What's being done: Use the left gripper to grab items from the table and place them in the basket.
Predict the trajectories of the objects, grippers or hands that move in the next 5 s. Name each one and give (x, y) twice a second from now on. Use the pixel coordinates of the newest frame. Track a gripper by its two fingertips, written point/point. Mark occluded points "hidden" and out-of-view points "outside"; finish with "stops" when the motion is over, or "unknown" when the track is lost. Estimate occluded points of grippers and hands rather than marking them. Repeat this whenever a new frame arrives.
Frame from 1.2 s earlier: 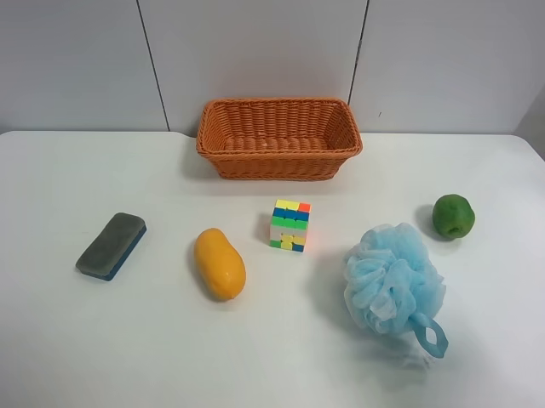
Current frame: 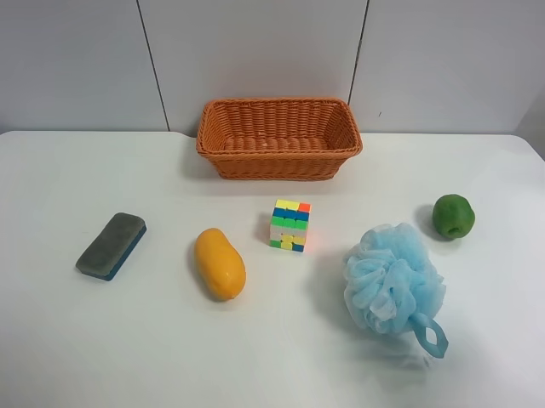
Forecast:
yellow mango: (220, 263) (220, 263) (220, 263) (221, 263) (222, 263) (222, 255) (219, 214) (216, 173) (219, 128) (252, 73) (261, 111)
black robot gripper: outside (15, 201)/(95, 173) (138, 251)/(208, 222) (159, 262)/(226, 235) (181, 274)/(244, 249) (197, 275)/(258, 252) (197, 232)/(253, 213) (196, 190)/(249, 175) (201, 142)/(249, 134) (234, 83)/(271, 91) (242, 117)/(279, 126)

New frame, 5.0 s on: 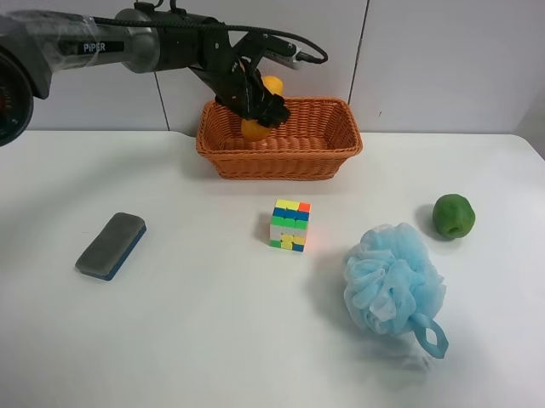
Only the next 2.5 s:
yellow mango: (261, 109) (257, 139) (262, 139) stops
black robot gripper: (244, 117)/(278, 126) (228, 112)/(283, 128) (178, 52)/(238, 79) outside outside outside

